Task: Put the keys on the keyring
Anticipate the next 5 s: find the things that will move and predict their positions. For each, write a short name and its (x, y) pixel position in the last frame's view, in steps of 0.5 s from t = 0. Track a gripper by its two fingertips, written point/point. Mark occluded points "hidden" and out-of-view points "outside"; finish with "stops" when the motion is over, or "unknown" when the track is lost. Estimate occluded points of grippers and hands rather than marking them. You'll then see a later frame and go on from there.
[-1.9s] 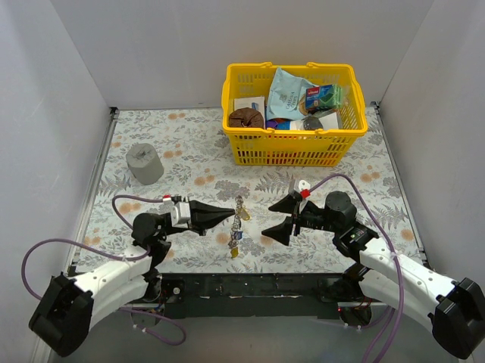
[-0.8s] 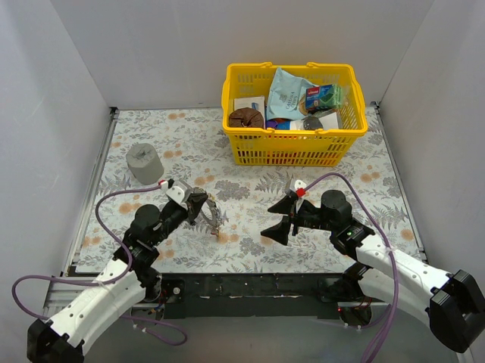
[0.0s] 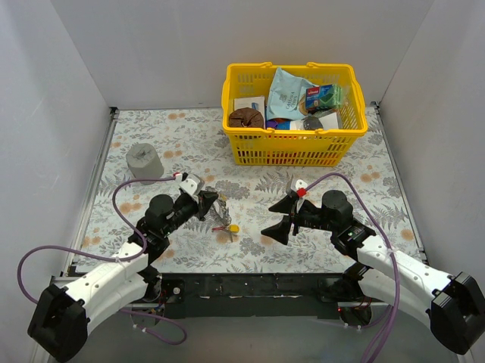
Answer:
large metal keyring with tagged keys: (219, 211) (226, 211) (236, 221) (239, 224) (242, 226) (242, 227) (242, 229) stops
robot's left gripper: (217, 193)/(218, 194) (226, 198)/(227, 199) (236, 207)/(236, 209) (239, 214)/(240, 215) (241, 215)/(241, 216) (242, 214)/(242, 216) (242, 214)/(242, 216) (243, 206)/(244, 216) (247, 207)/(248, 218) (258, 220)/(258, 229) (258, 226)/(258, 231)
robot's right gripper: (261, 231)/(268, 210) (261, 231)/(268, 210) (258, 225)/(264, 204) (253, 223)/(252, 210) (249, 219)/(248, 212) (244, 221)/(243, 216) (242, 218)/(242, 218) (244, 218)/(244, 218) (253, 225)/(253, 225) (258, 227)/(258, 227) (259, 227)/(259, 227)

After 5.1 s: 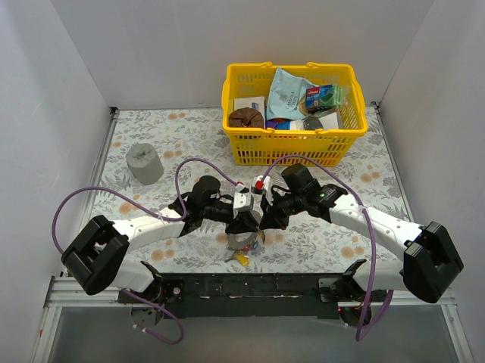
robot's left gripper: (259, 226)/(258, 230) (259, 226)/(259, 227) (257, 224)/(257, 225) (252, 220)/(253, 222) (253, 218)/(253, 220) (253, 219)/(253, 220) stops
robot's right gripper: (259, 227)/(259, 227) (259, 227)/(259, 227) (256, 230)/(259, 218) (264, 226)/(267, 214) (263, 231)/(262, 216) (260, 227)/(259, 218) (259, 223)/(259, 222) (259, 225)/(259, 225) (258, 226)/(258, 226) stops

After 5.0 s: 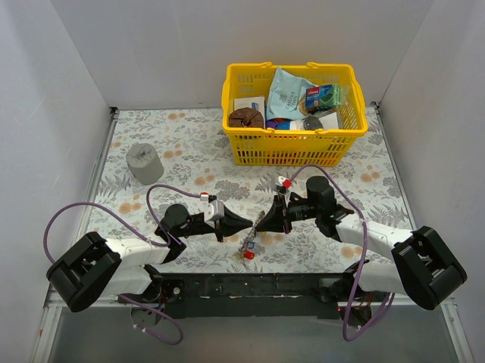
robot's left gripper: (253, 223)/(253, 224) (254, 226)/(254, 227) (253, 225)/(253, 226) (253, 224)/(253, 226) (253, 224)/(253, 226) (263, 217)/(263, 219) (265, 206)/(269, 216) (253, 192)/(265, 215) (232, 192)/(251, 209) (210, 198)/(234, 201) (203, 195)/(228, 194)
robot's right gripper: (256, 228)/(256, 228) (255, 227)/(255, 227) (257, 225)/(257, 225) (262, 225)/(265, 212) (263, 225)/(271, 205) (267, 221)/(277, 201) (269, 220)/(280, 201) (269, 220)/(280, 201) (270, 219)/(282, 200) (272, 218)/(286, 201) (277, 212)/(294, 196)

